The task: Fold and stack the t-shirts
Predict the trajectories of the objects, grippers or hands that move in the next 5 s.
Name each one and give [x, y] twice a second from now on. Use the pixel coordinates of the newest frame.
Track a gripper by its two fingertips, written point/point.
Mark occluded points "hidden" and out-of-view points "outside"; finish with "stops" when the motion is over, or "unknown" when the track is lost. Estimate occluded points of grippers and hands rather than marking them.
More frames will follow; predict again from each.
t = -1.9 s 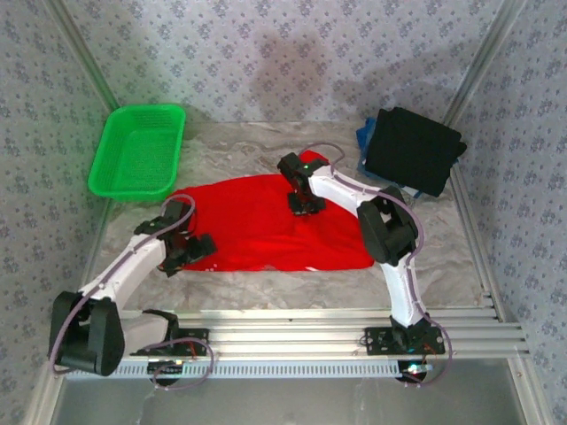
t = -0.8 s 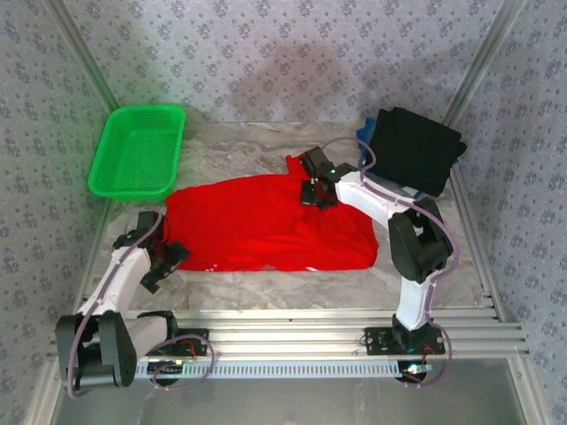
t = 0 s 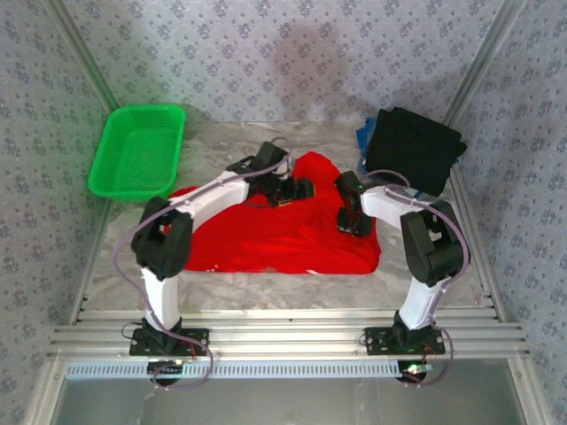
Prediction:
red t-shirt: [277, 225] [290, 230] [291, 231] stops
robot's left gripper: [291, 201]/[310, 195] [305, 223]/[319, 218] [309, 232]/[320, 228] [320, 234]/[331, 229] [325, 233]/[335, 229] [324, 231]/[330, 227] [324, 230]/[329, 226] [324, 228]/[324, 228] [315, 214]/[315, 214] [305, 221]/[310, 219] [292, 211]/[309, 205]
robot's right gripper: [347, 232]/[354, 234] [362, 246]/[369, 249] [362, 245]/[369, 248] [361, 245]/[369, 248] [361, 246]/[368, 248] [361, 246]/[368, 248] [361, 246]/[368, 248] [361, 246]/[368, 248] [362, 246]/[368, 248] [365, 247]/[372, 249] [371, 238]/[382, 243]

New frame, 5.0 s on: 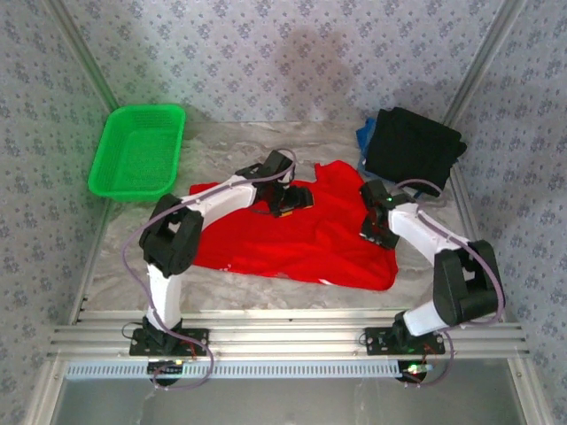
robot's left gripper: [292, 212]/[309, 205] [260, 193]/[280, 185] [210, 212]/[231, 200] [179, 237]/[200, 219] [177, 247]/[199, 228] [177, 247]/[198, 228] [174, 247]/[196, 228] [174, 247]/[195, 228] [175, 248]/[196, 228] [176, 249]/[197, 229] [176, 253]/[198, 233]
robot's right gripper: [371, 238]/[383, 243] [339, 211]/[348, 215] [322, 223]/[325, 224] [319, 219]/[327, 222] [314, 189]/[325, 191] [310, 222]/[322, 215] [314, 228]/[325, 219] [315, 226]/[324, 218] [318, 215]/[318, 214] [327, 205]/[327, 205] [309, 212]/[316, 211]

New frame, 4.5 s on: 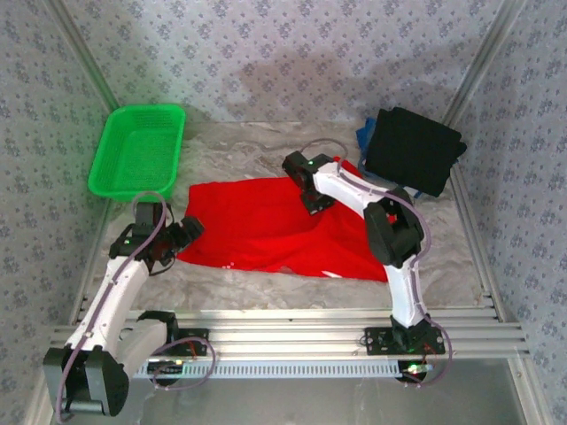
robot's left gripper: [176, 249]/[197, 229] [176, 253]/[198, 233] [174, 261]/[196, 240] [187, 262]/[200, 246] [180, 264]/[191, 244] [173, 260]/[179, 246] [178, 256]/[182, 247] [175, 260]/[175, 260] [169, 279]/[169, 279] [159, 256]/[167, 239] [218, 238]/[230, 226]
robot's right gripper: [327, 205]/[327, 205] [309, 212]/[316, 211] [284, 197]/[304, 197] [277, 230]/[297, 227] [303, 239]/[324, 238] [310, 237]/[331, 238] [311, 239]/[332, 240] [321, 236]/[341, 241] [324, 234]/[345, 241] [325, 232]/[350, 239] [335, 220]/[363, 229]

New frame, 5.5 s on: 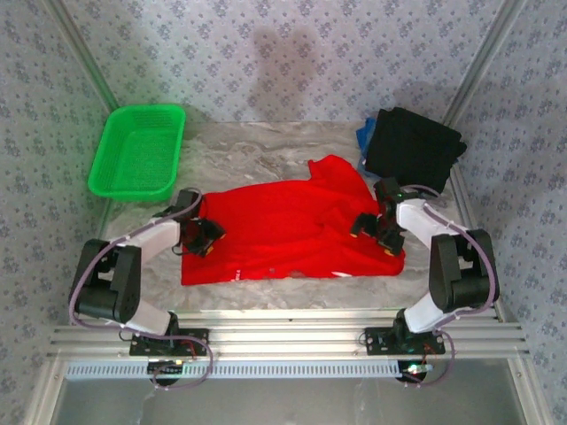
red t-shirt: [299, 232] [297, 247] stops
robot's left gripper: [211, 248]/[221, 237] [203, 263]/[216, 250] [190, 209]/[209, 190] [193, 202]/[211, 187] [180, 206]/[198, 189] [165, 214]/[182, 196] [170, 225]/[186, 207] [172, 232]/[188, 214] stops
robot's right gripper: [356, 236]/[384, 250] [365, 259]/[392, 276] [356, 197]/[384, 212] [333, 164]/[353, 166] [330, 170]/[347, 171] [335, 171]/[336, 171] [334, 178]/[336, 178] [319, 200]/[330, 199] [345, 184]/[357, 192] [338, 193]/[346, 203] [338, 193]/[345, 203]

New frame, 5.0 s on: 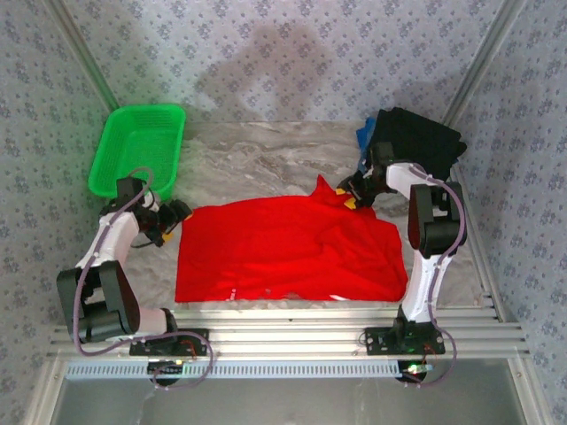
robot's right gripper: [338, 193]/[345, 203] [337, 194]/[343, 204] [336, 189]/[343, 200] [337, 192]/[343, 202] [339, 194]/[341, 197] [332, 202]/[332, 202] [329, 214]/[338, 218] [326, 187]/[337, 196] [320, 197]/[328, 208] [325, 202]/[332, 213] [328, 202]/[333, 211]

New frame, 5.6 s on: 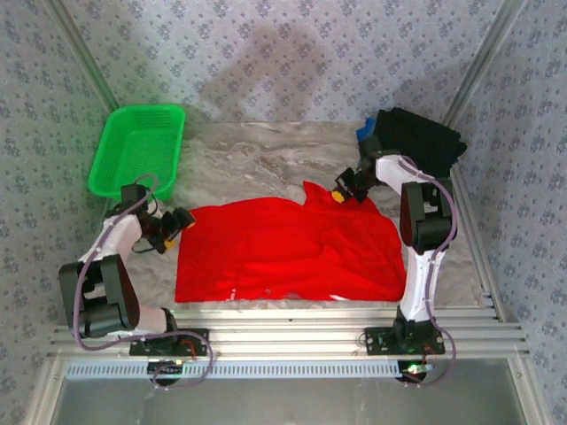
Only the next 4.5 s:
robot's left gripper: [176, 241]/[192, 224] [180, 224]/[196, 208] [186, 218]/[201, 206] [184, 212]/[199, 204] [188, 214]/[204, 207] [195, 220]/[204, 216] [197, 206]/[199, 206] [186, 213]/[196, 209] stops
robot's right gripper: [334, 197]/[335, 198] [341, 180]/[342, 180] [342, 181]/[343, 181] [343, 185]/[343, 185] [342, 183]/[343, 184] [342, 184]/[342, 184] [344, 189]/[345, 189] [349, 188]/[350, 188] stops

